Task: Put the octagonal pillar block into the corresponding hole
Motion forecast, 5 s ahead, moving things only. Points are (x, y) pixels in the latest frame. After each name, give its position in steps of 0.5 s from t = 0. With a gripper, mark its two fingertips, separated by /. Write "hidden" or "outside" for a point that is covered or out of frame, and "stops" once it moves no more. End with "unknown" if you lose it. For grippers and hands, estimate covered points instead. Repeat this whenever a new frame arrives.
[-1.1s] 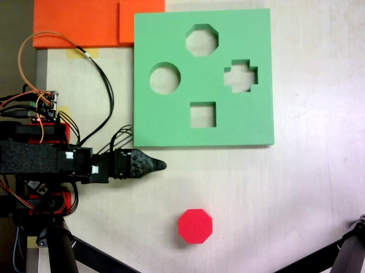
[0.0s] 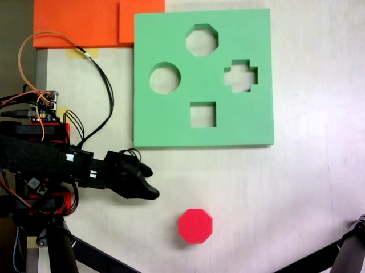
red octagonal block: (195, 226) (195, 226) (195, 226) (195, 226) (195, 226) (195, 226) (195, 224) (193, 220) (188, 189) (181, 117) (188, 67)
black robot gripper: (151, 173)/(158, 195) (149, 169)/(148, 205) (152, 163)/(149, 210) (181, 185)/(176, 238) (194, 200)/(190, 253) (197, 203)/(195, 257) (198, 205)/(196, 250) (194, 204)/(193, 238) (187, 171)/(185, 207) (175, 95)/(173, 134) (183, 47)/(181, 86)

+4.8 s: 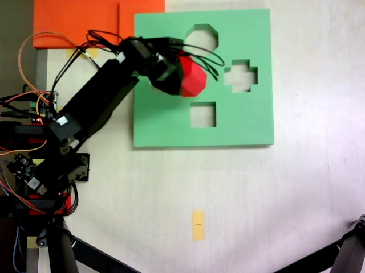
red octagonal block: (186, 75) (190, 56) (196, 45) (198, 40) (200, 37) stops
black robot gripper: (182, 55)/(179, 94) (184, 36)/(184, 74) (188, 26)/(187, 62) (191, 23)/(191, 57) (194, 20)/(195, 55) (197, 19)/(201, 55) (196, 16)/(196, 70) (139, 36)/(159, 107) (158, 126)/(168, 164) (165, 163)/(170, 181) (164, 166)/(167, 171)

